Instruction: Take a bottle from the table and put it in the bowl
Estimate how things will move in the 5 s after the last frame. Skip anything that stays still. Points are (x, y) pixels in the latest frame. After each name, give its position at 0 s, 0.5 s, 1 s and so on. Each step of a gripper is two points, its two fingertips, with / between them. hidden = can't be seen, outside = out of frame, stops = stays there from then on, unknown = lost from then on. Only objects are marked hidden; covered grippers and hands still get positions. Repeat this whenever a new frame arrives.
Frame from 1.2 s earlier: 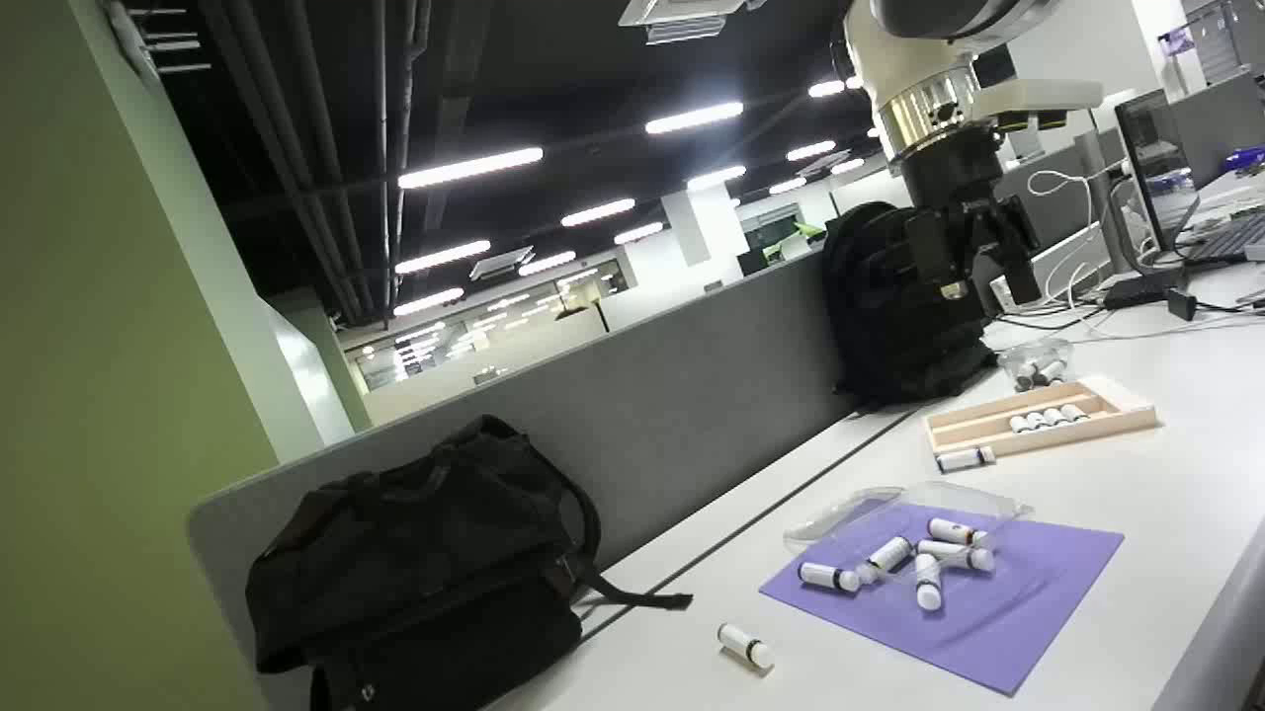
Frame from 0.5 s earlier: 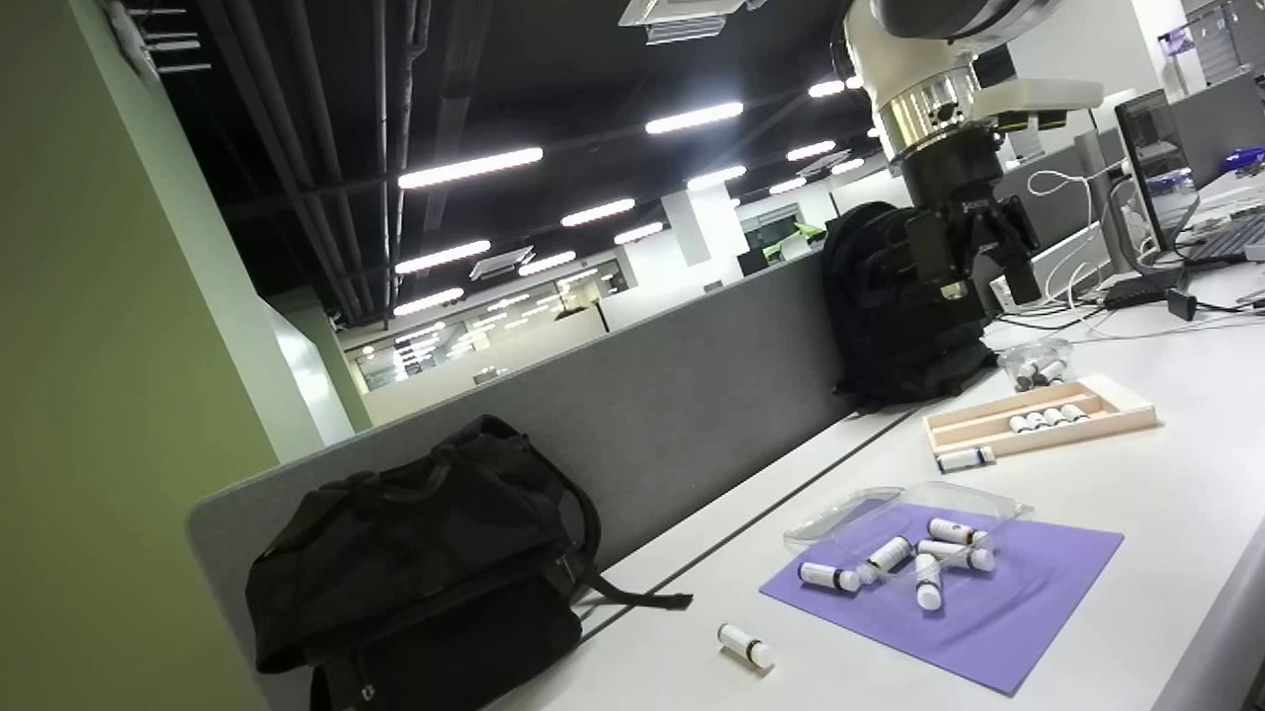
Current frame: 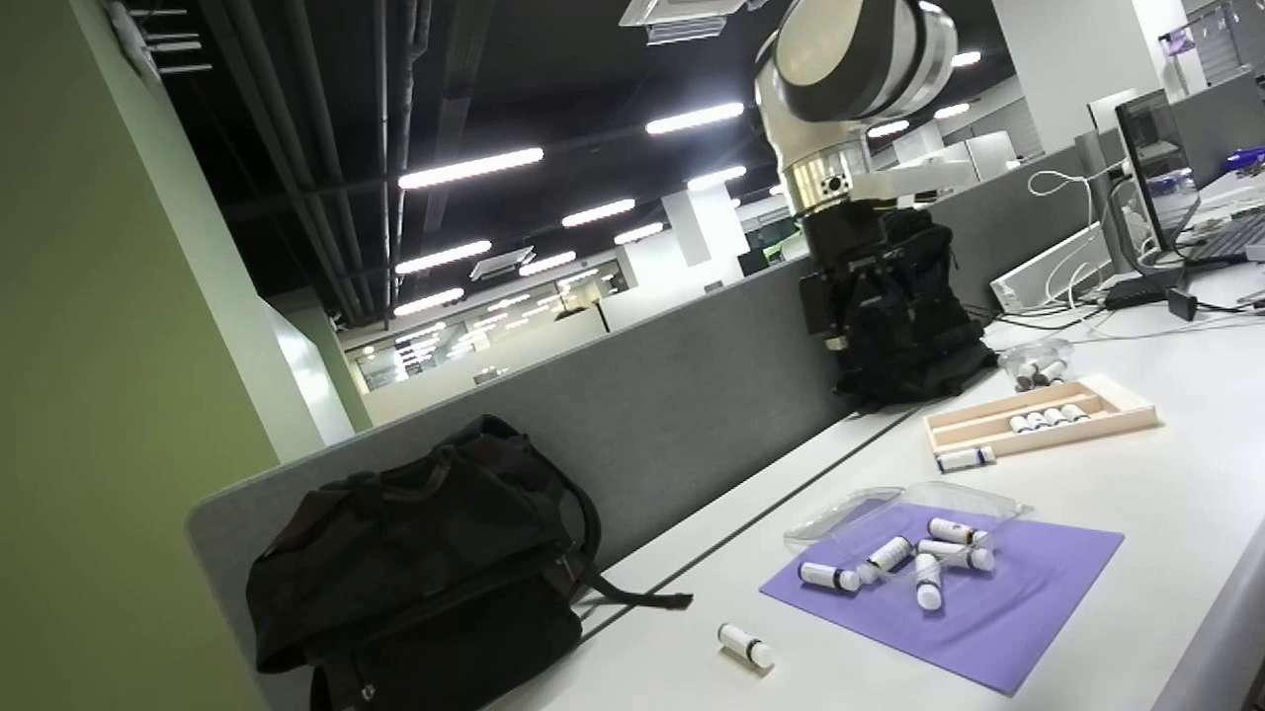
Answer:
gripper: (899, 346)/(850, 369) (780, 416)/(725, 448) (725, 495)/(667, 532) (726, 495)/(666, 531) (740, 505)/(677, 543) (741, 506)/(677, 544) (728, 507)/(665, 544) (649, 533)/(577, 577) (636, 549)/(566, 595) (658, 537)/(593, 586) (691, 548)/(632, 598)

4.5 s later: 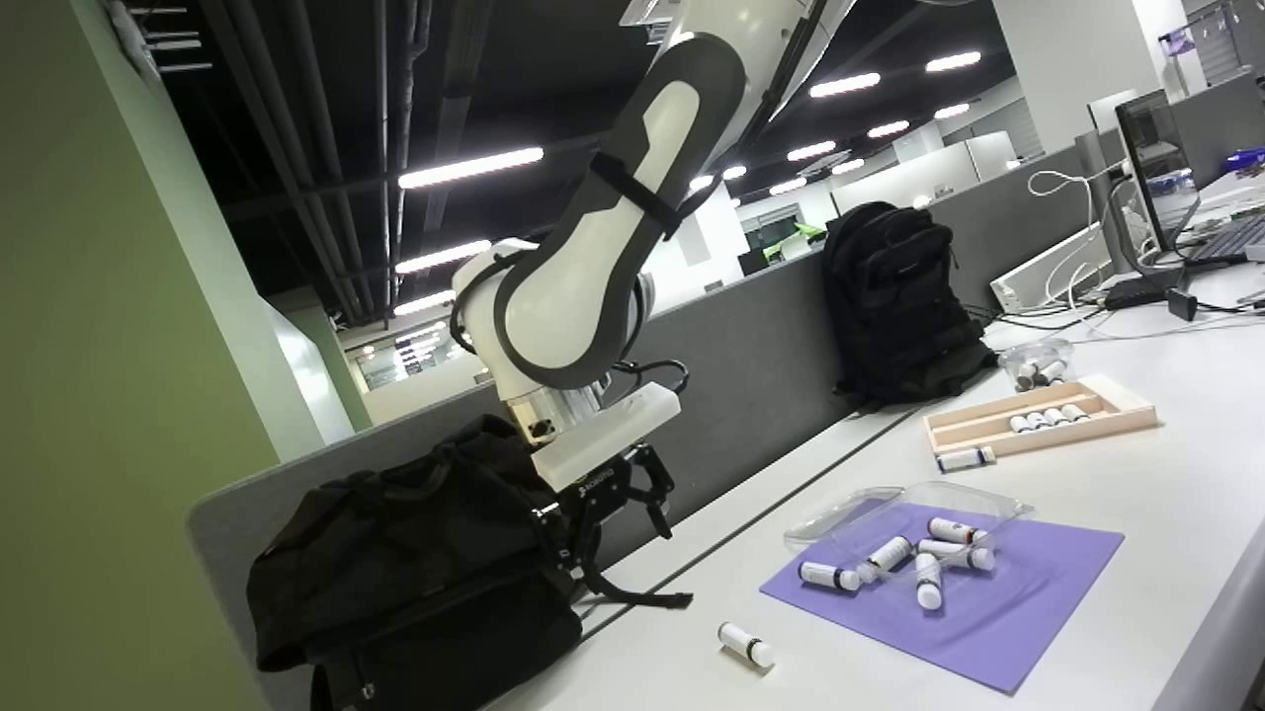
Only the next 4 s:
small white bottle with black bands: (745, 646) (745, 646) (745, 646) (745, 646) (745, 646) (745, 646) (734, 640) (773, 599) (859, 559)
gripper: (660, 537)/(596, 586) (693, 548)/(634, 599) (719, 563)/(658, 615) (720, 565)/(660, 616) (747, 591)/(692, 637) (747, 630)/(708, 663) (730, 636)/(713, 648) (759, 582)/(740, 592) (866, 553)/(846, 563)

